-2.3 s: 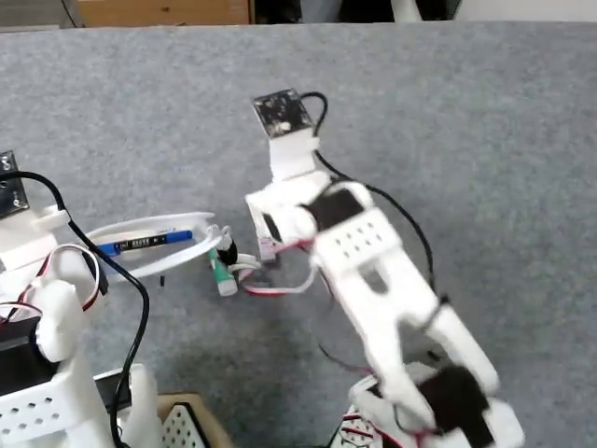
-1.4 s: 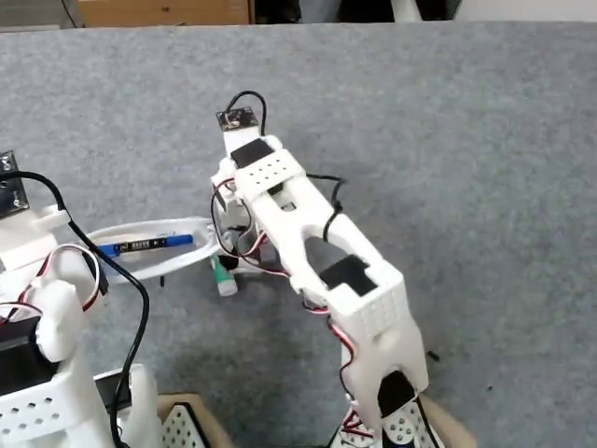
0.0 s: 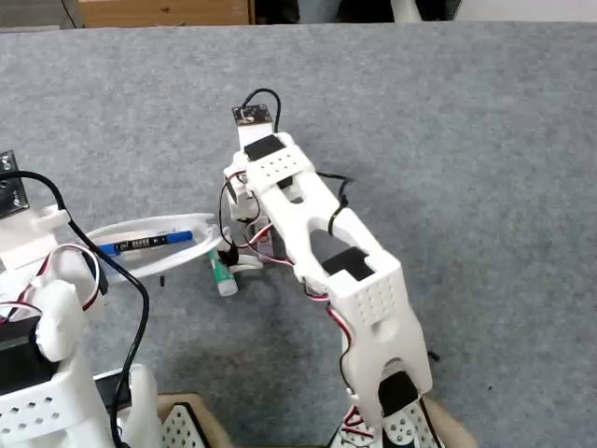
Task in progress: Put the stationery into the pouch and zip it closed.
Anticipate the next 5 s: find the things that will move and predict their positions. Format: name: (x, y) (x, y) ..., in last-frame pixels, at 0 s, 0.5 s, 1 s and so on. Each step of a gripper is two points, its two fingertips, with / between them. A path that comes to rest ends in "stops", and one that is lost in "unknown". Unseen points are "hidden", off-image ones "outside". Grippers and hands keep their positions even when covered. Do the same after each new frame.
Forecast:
translucent white zipper pouch: (149, 248) (149, 248) (149, 248) (149, 248) (149, 248) (149, 248) (149, 248) (150, 252) (154, 257) stops
lilac eraser: (264, 237) (268, 230) (277, 197) (243, 187) (179, 183) hidden hidden hidden (133, 200) (145, 204) (160, 209)
right gripper: (254, 225)/(272, 221) (258, 214)/(274, 211) (264, 180)/(281, 176) (223, 177)/(244, 167) (155, 190)/(176, 169) (154, 216)/(167, 195) (152, 242)/(158, 220) (153, 235)/(160, 214) (123, 209)/(141, 184) (115, 203)/(137, 177) (132, 209)/(154, 182)

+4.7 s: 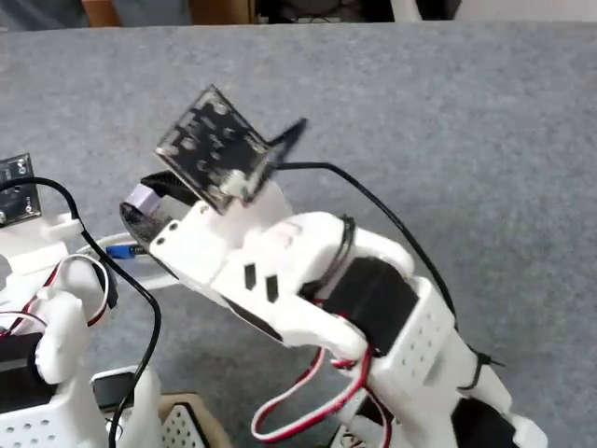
blue marker: (153, 249) (151, 248) (150, 245) (151, 247) (149, 245) (151, 255) (152, 252) (151, 258) stops
lilac eraser: (152, 207) (164, 208) (168, 203) (171, 207) (160, 184) (185, 206) (168, 240) (168, 255) (169, 264) (167, 276) (173, 275)
right gripper: (123, 206)/(145, 180) (135, 207)/(157, 180) (139, 197)/(160, 174) (142, 203)/(162, 180) (125, 174)/(146, 153) (151, 200)/(171, 181) (130, 238)/(149, 213) (130, 254)/(148, 229) (133, 264)/(151, 239) (133, 276)/(149, 251) (137, 276)/(153, 250)

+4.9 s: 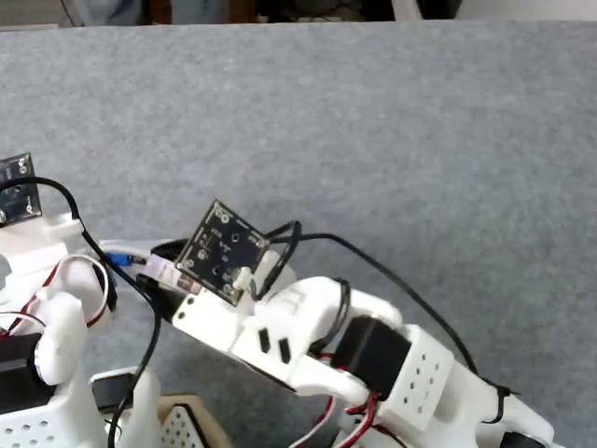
translucent white zipper pouch: (159, 267) (159, 266) (160, 264) (161, 262) (163, 257) (165, 252) (167, 254) (163, 261) (152, 257) (138, 254) (121, 249)
blue marker: (151, 260) (152, 258) (153, 256) (154, 252) (154, 244) (155, 236) (156, 236) (151, 244) (138, 243) (125, 241) (110, 240)
lilac eraser: (173, 275) (172, 274) (170, 273) (167, 270) (156, 263) (145, 255) (139, 255) (135, 262) (121, 265) (106, 266) (91, 267)
beige pen: hidden hidden hidden hidden hidden hidden hidden (168, 254) (153, 254) (136, 252) (119, 251)
left gripper: (101, 271)/(106, 270) (101, 271)/(107, 270) (102, 271)/(108, 270) (103, 270)/(109, 270) (106, 269)/(112, 269) (109, 268)/(115, 268) (111, 268)/(116, 267) (105, 269)/(111, 268) (93, 271)/(98, 270) (79, 273)/(85, 272) (65, 274)/(71, 273)
right gripper: (137, 276)/(153, 250) (137, 275)/(153, 248) (137, 274)/(152, 247) (138, 272)/(154, 244) (142, 272)/(162, 236) (145, 272)/(170, 228) (160, 273)/(188, 220) (203, 262)/(238, 205) (237, 229)/(276, 181) (230, 213)/(268, 179) (229, 224)/(271, 201)

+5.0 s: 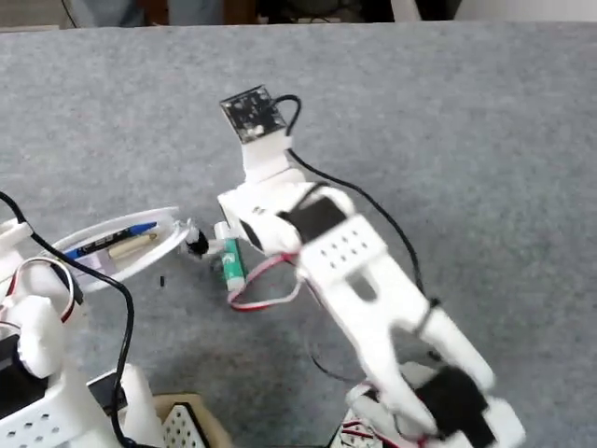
green and white glue stick: (230, 257) (230, 257) (230, 258) (229, 262) (229, 264) (229, 265) (229, 265) (229, 266) (230, 263) (232, 235) (215, 197)
right gripper: (229, 224)/(271, 201) (220, 231)/(260, 211) (211, 239)/(250, 222) (208, 240)/(248, 227) (209, 239)/(248, 227) (211, 238)/(249, 228) (214, 237)/(249, 233) (219, 243)/(243, 244) (224, 239)/(243, 242) (225, 210)/(244, 213) (197, 171)/(219, 167)

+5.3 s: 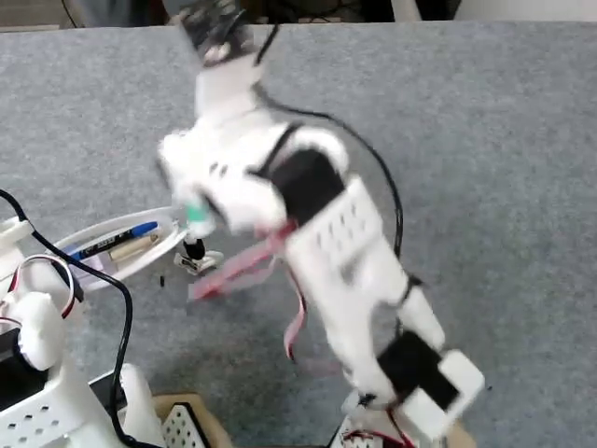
translucent white zipper pouch: (120, 247) (121, 249) (121, 251) (122, 252) (122, 252) (123, 253) (125, 259) (130, 268) (134, 268) (135, 266) (135, 263)
green and white glue stick: (193, 201) (156, 192) (128, 186) (137, 189) (146, 193) (146, 231) (145, 266) (147, 276) (149, 274) (145, 274) (126, 270)
left gripper: (66, 273)/(72, 272) (67, 273)/(73, 271) (68, 273)/(74, 271) (68, 273)/(74, 271) (68, 273)/(74, 271) (68, 273)/(74, 271) (70, 273)/(75, 271) (74, 273)/(79, 271) (78, 272)/(83, 270) stops
right gripper: (166, 177)/(189, 166) (122, 175)/(150, 156) (89, 174)/(121, 150) (99, 180)/(127, 156) (110, 186)/(134, 162) (109, 231)/(129, 203) (110, 271)/(126, 241) (114, 281)/(129, 251) (118, 277)/(132, 245) (127, 276)/(143, 235) (134, 277)/(154, 225)

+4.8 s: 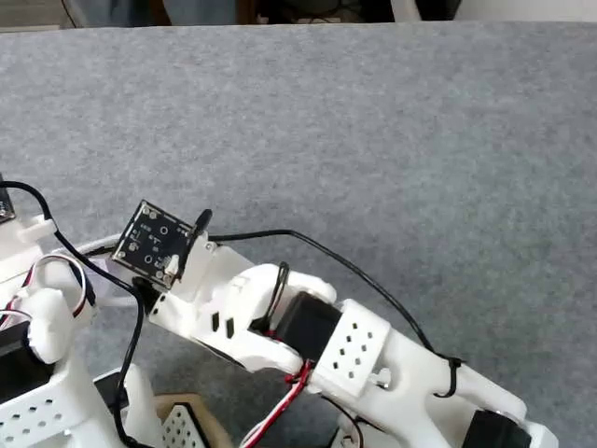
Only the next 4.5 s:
translucent white zipper pouch: (135, 266) (134, 259) (142, 263) (179, 267) (181, 273) (180, 272) (181, 271) (180, 269) (179, 266) (177, 262)
blue marker: (120, 246) (119, 241) (127, 247) (154, 248) (159, 253) (158, 252) (159, 252) (162, 251) (171, 249) (179, 247)
green and white glue stick: (136, 275) (110, 261) (117, 261) (163, 259) (166, 266) (165, 266) (166, 265) (167, 264) (171, 262) (174, 260)
beige pen: hidden hidden (145, 256) (188, 261) (189, 266) (189, 266) hidden hidden hidden (194, 259)
left gripper: (79, 272)/(85, 270) (78, 272)/(84, 270) (82, 273)/(88, 272) (117, 272)/(122, 272) (121, 272)/(127, 272) stops
right gripper: (133, 278)/(152, 229) (135, 274)/(158, 218) (163, 269)/(191, 215) (257, 225)/(294, 201) (264, 290)/(300, 254) (256, 309)/(297, 260) (255, 314)/(287, 259) (248, 302)/(268, 268) (245, 289)/(258, 267) (243, 276)/(248, 267)

